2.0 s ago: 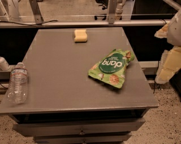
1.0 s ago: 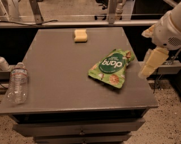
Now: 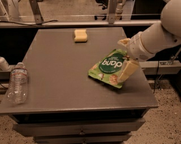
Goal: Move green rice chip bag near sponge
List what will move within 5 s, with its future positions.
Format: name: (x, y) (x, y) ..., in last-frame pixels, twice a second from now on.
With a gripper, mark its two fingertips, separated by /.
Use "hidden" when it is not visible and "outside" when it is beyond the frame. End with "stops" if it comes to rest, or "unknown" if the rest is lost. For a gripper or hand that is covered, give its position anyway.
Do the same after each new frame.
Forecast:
green rice chip bag: (112, 68) (111, 65) (111, 58) (112, 56) stops
robot gripper: (118, 42)/(119, 81) (113, 45)/(114, 78) (108, 52)/(109, 70) (108, 52)/(109, 59) (107, 53)/(108, 55) (108, 51)/(109, 54) (112, 46)/(113, 48) (113, 39)/(117, 56) (115, 31)/(122, 63) (115, 29)/(124, 68) (112, 36)/(121, 69)

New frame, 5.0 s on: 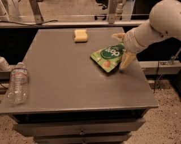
green rice chip bag: (113, 55) (112, 52) (112, 49) (113, 46) (112, 44) (109, 39) (101, 33) (99, 36) (100, 37) (99, 34) (100, 34)
robot gripper: (112, 36)/(121, 69) (112, 43)/(117, 60) (112, 43)/(115, 53) (111, 39)/(114, 48) (110, 37)/(113, 45) (107, 33)/(112, 40) (100, 27)/(107, 34) (98, 30)/(106, 34) (99, 30)/(107, 33) (99, 28)/(107, 31) (100, 28)/(108, 31)

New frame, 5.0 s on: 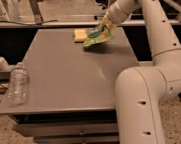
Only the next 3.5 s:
robot gripper: (100, 28)/(108, 31) (101, 29)/(108, 32) (100, 30)/(108, 33) (95, 27)/(111, 39) (90, 19)/(115, 43) (94, 16)/(119, 45) (99, 12)/(122, 46) (107, 12)/(124, 49)

